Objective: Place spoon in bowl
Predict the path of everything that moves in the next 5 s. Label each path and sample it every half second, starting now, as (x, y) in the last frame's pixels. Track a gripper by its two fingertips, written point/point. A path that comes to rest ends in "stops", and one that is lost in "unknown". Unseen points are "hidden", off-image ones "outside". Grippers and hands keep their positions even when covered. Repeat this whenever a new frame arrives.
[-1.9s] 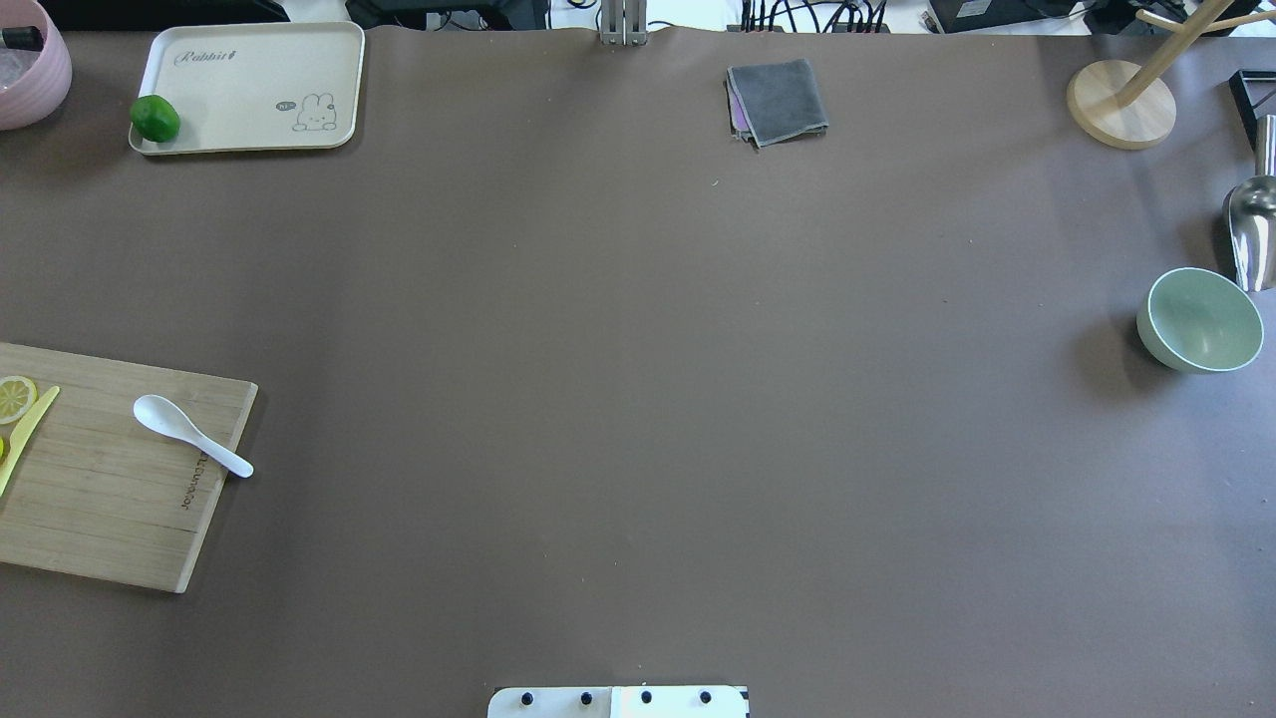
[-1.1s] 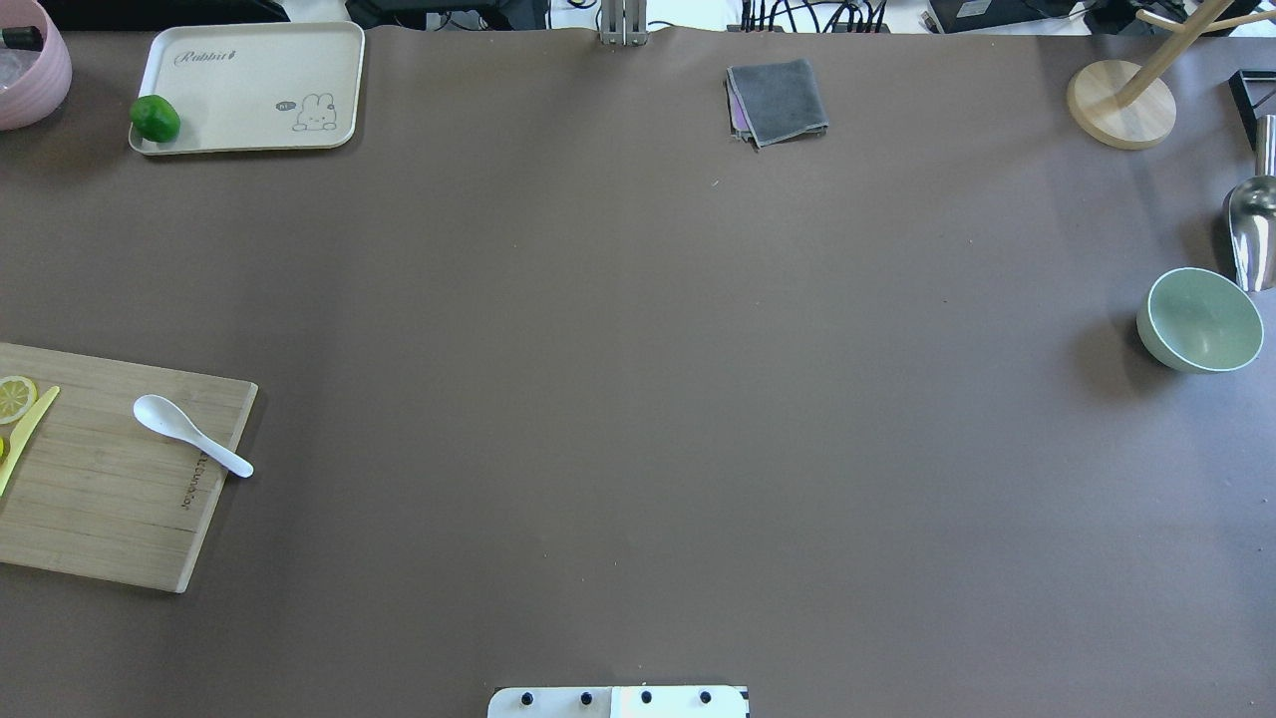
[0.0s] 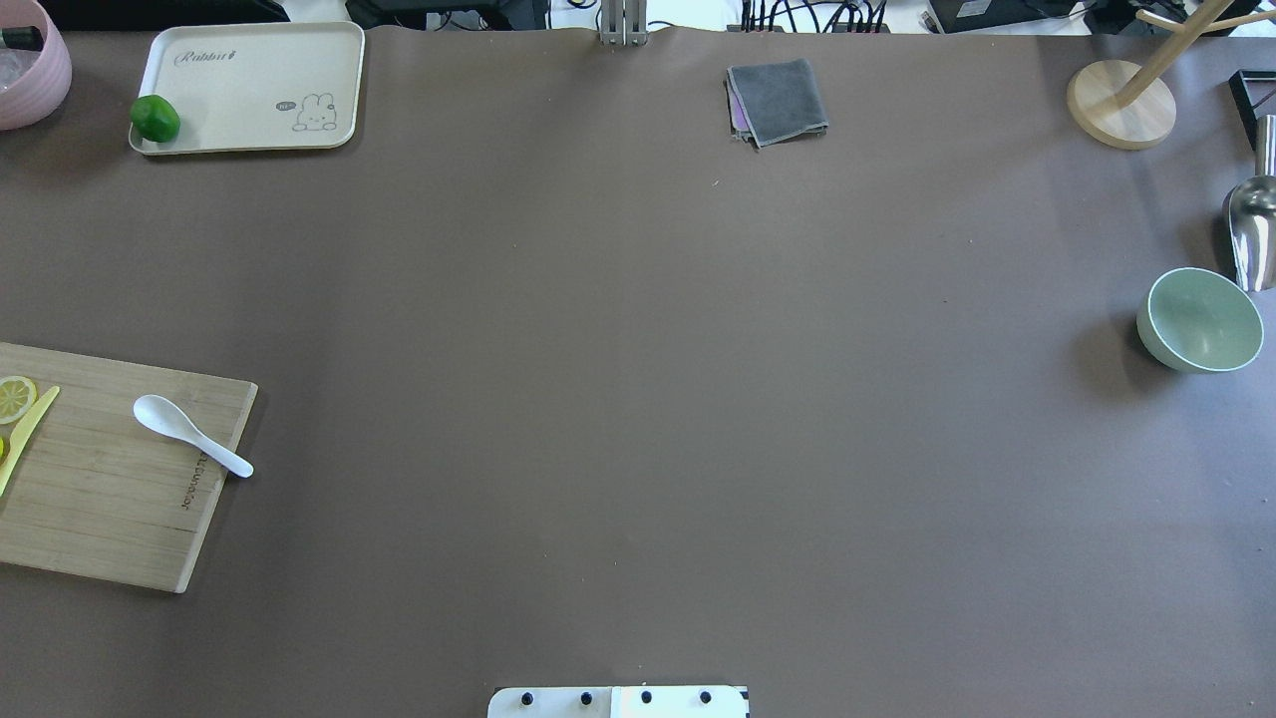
light green bowl: (1200, 319) (1200, 319) (1200, 319) (1200, 319) (1200, 319) (1200, 319) (1200, 319) (1200, 324) (1130, 318) (1006, 301) (883, 284)
robot's right gripper: outside outside outside outside (1274, 287)/outside (1234, 308)/outside (1218, 332)/(1268, 316) (1224, 332)/(1241, 327) (1196, 299)/(1199, 298) (1092, 267)/(1095, 267) (929, 295)/(932, 295)

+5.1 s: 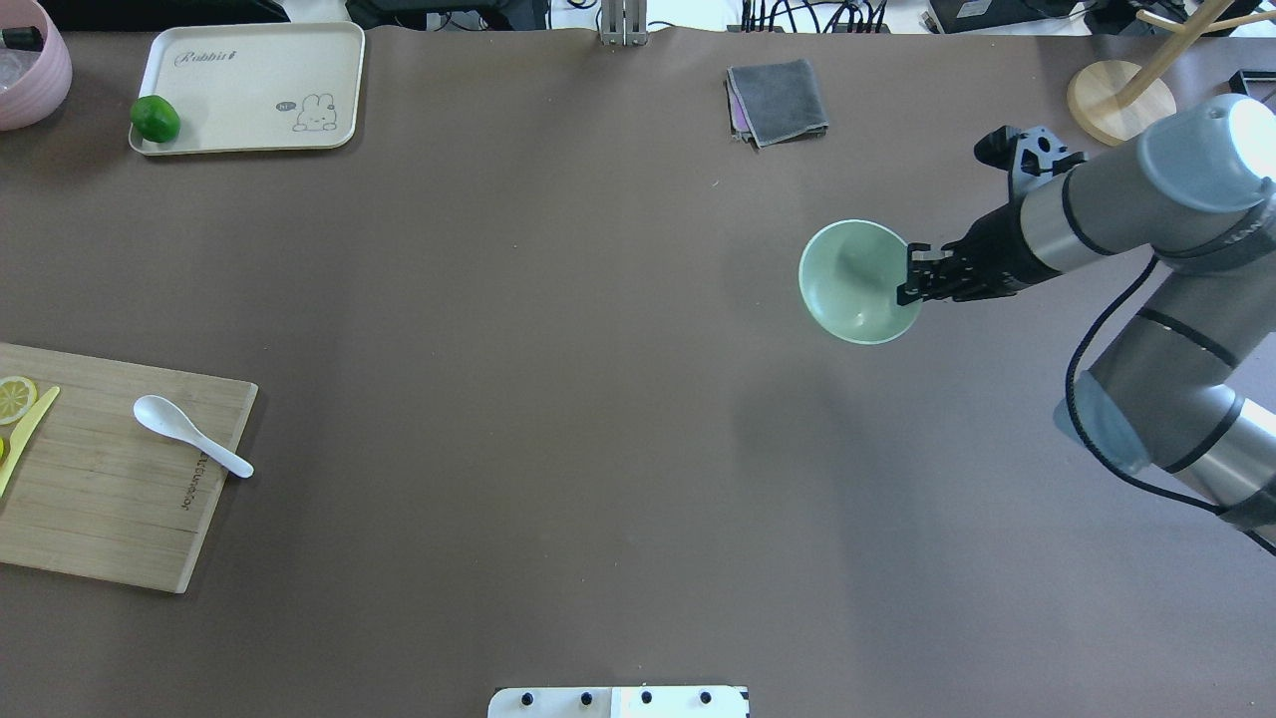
light green bowl: (859, 281) (739, 313) (654, 342) (611, 356) stops
robot's left gripper: outside outside/(32, 348) (32, 334)/(76, 360) (46, 337)/(90, 365) (54, 344)/(97, 374) (76, 366)/(115, 398) (118, 389)/(150, 411) (136, 395)/(157, 408) (139, 399)/(159, 411) (150, 404)/(167, 416) (160, 412)/(165, 416)
robot's right gripper: (902, 298)/(905, 299) (782, 323)/(785, 324) (698, 364)/(701, 365) (661, 371)/(664, 371) (627, 355)/(667, 364) (647, 322)/(723, 343) (677, 311)/(752, 334) (683, 313)/(758, 336) (686, 312)/(760, 335) (687, 310)/(761, 333) (696, 313)/(771, 337)

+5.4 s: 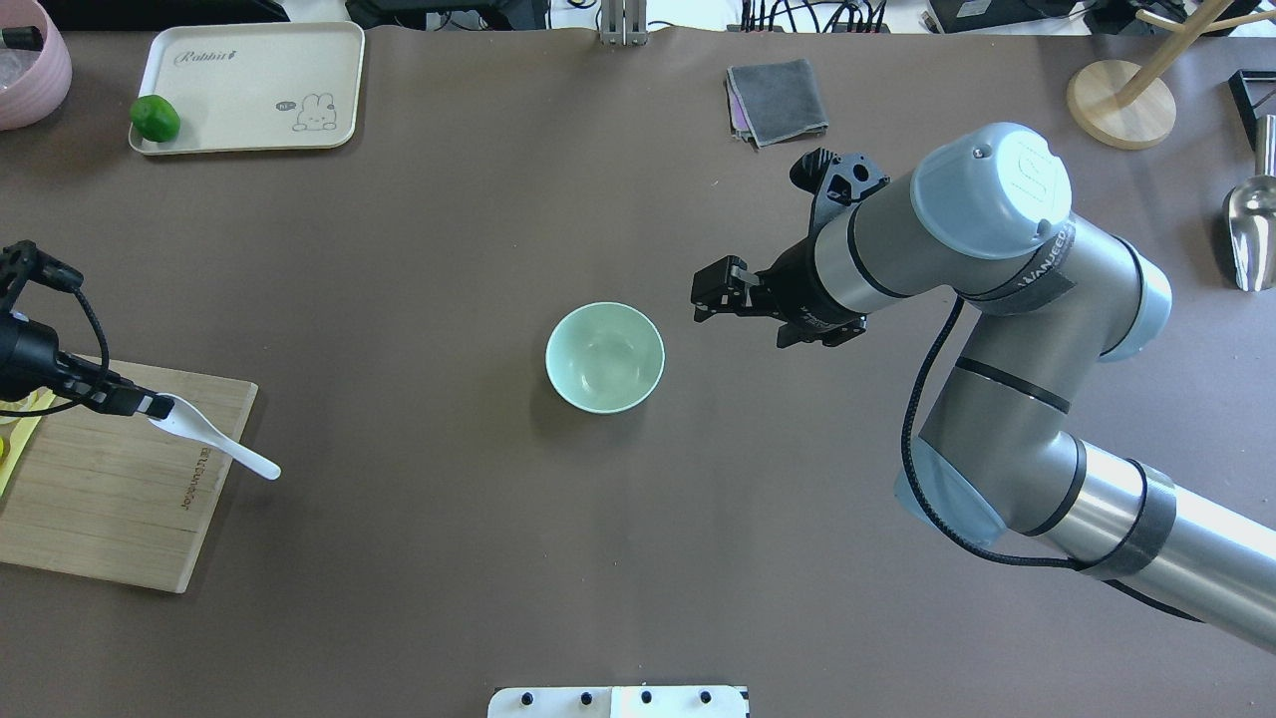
white ceramic spoon: (205, 433) (379, 397) (553, 360) (600, 345) (614, 336) (623, 331) (620, 339) stops
robot's left gripper: (170, 407)/(173, 409) (279, 321)/(283, 322) (503, 332)/(507, 331) (595, 360)/(600, 359) (591, 350)/(596, 349) (574, 324)/(578, 323) (560, 325)/(586, 319) (481, 298)/(546, 287) (313, 230)/(382, 235) outside/(56, 194) outside
robot's right gripper: (700, 315)/(775, 339) (713, 313)/(788, 338) (728, 306)/(803, 331) (761, 298)/(835, 325) (834, 296)/(907, 321) (849, 296)/(922, 319) (853, 293)/(927, 316) (917, 265)/(993, 285) (1119, 290)/(1196, 290) outside outside

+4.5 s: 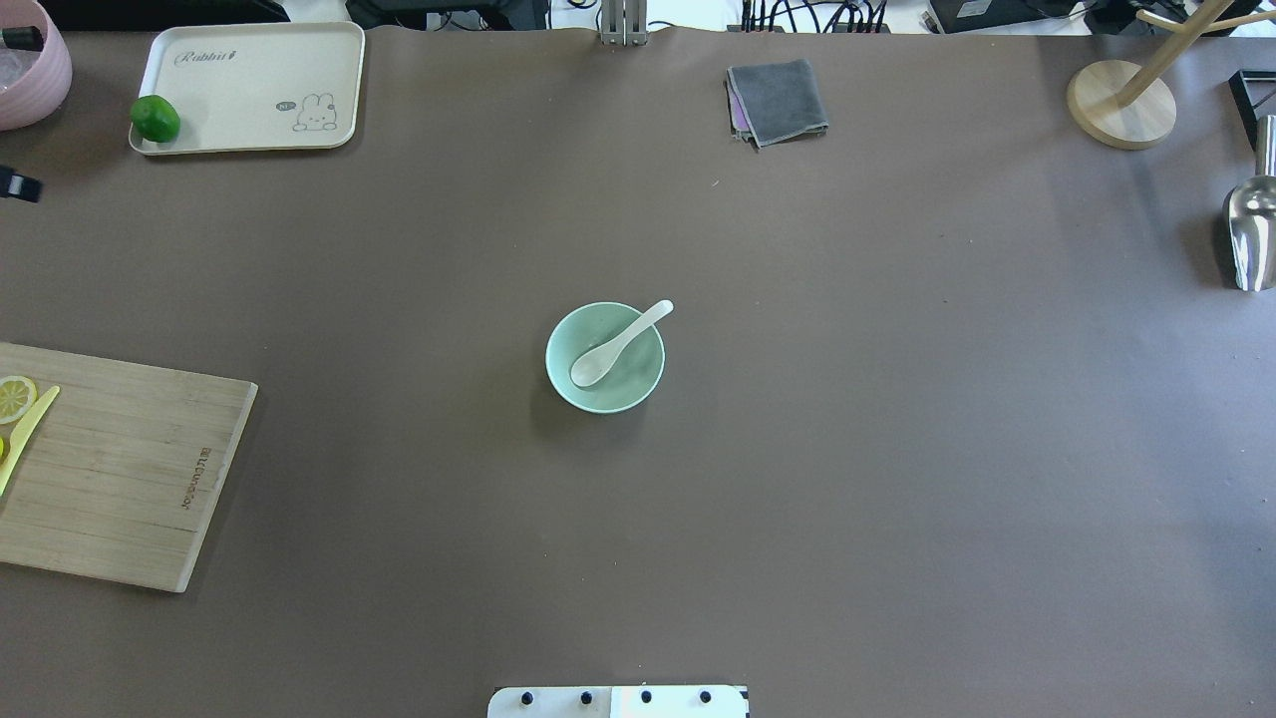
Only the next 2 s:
robot's left gripper: outside/(27, 192) outside outside outside outside

